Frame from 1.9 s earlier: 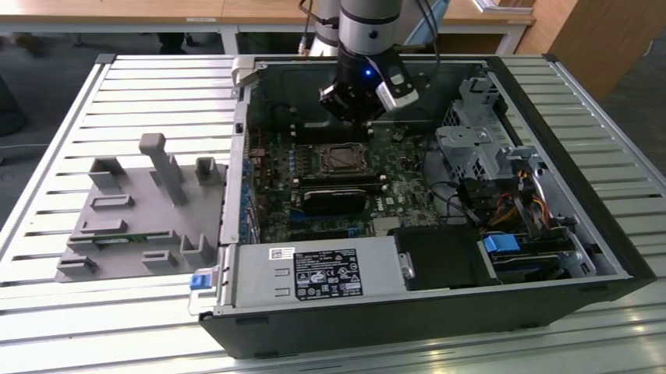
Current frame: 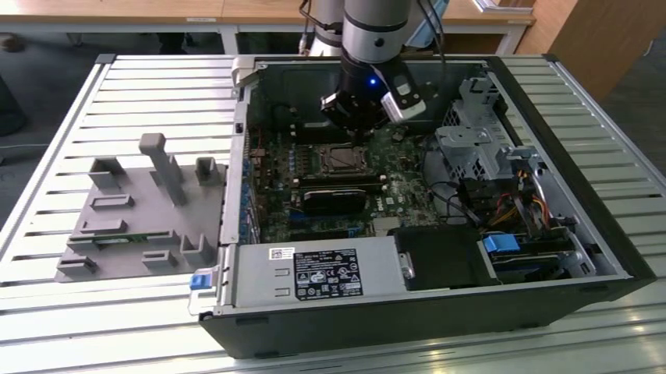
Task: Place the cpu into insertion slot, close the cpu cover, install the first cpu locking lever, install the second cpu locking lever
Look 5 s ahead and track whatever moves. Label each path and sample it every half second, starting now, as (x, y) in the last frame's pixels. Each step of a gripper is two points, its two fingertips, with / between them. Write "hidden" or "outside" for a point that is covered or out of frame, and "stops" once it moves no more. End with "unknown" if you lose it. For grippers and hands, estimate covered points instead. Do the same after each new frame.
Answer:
gripper: (356, 147)/(355, 147) (356, 146)/(355, 146) (357, 151)/(356, 151) (358, 153)/(356, 153) (358, 155)/(357, 155) (359, 159)/(357, 159) (358, 159)/(357, 159) (358, 160)/(357, 160) (358, 161)/(357, 161) stops

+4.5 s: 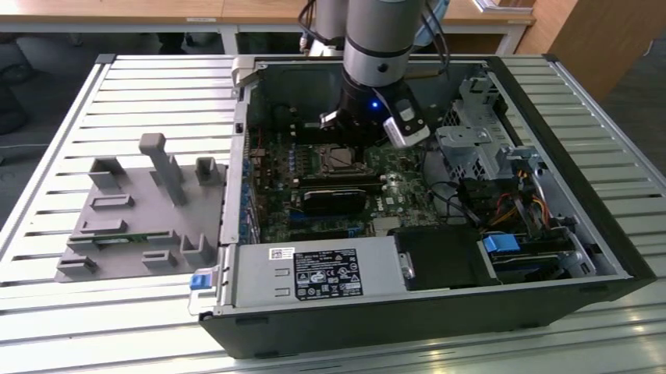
metal CPU locking lever: (362, 160) (360, 160) (358, 161) (356, 161) (355, 162) (353, 162) (352, 163) (351, 164) stops
gripper: (357, 162)/(355, 162) (353, 162)/(352, 162) (351, 163)/(349, 163) (347, 164)/(345, 164) (345, 165)/(343, 165) (343, 165)/(342, 165) (342, 165)/(340, 165) (341, 168)/(339, 168) (340, 168)/(339, 168) (338, 168)/(336, 168) (332, 169)/(331, 169)

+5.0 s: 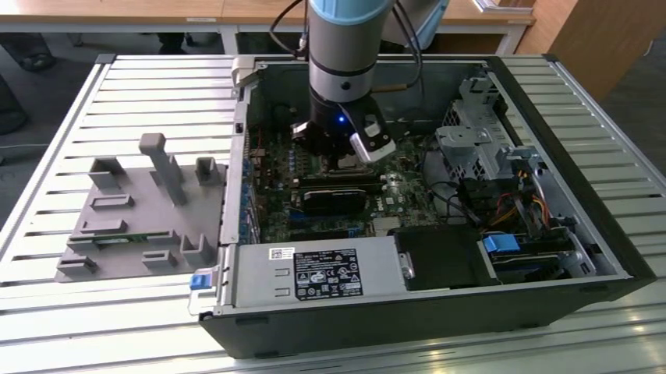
gripper: (332, 169)/(331, 169) (331, 172)/(329, 172) (330, 174)/(329, 174) (328, 175)/(327, 175) (327, 175)/(326, 175) (327, 175)/(325, 175) (325, 175)/(324, 175) (324, 175)/(322, 175) stops

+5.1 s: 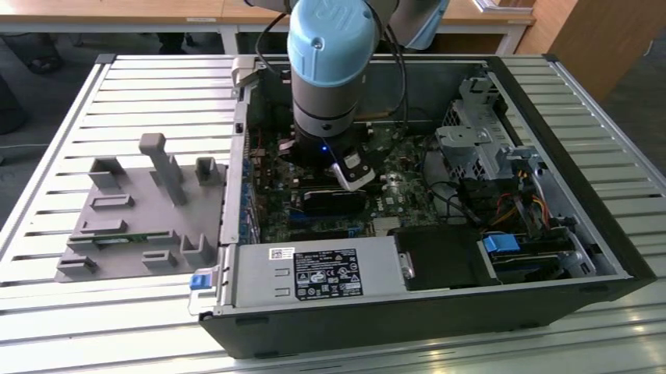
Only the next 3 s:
gripper: (319, 174)/(318, 174) (319, 174)/(317, 174) (319, 172)/(317, 172) (319, 168)/(317, 168) (319, 163)/(317, 163) stops

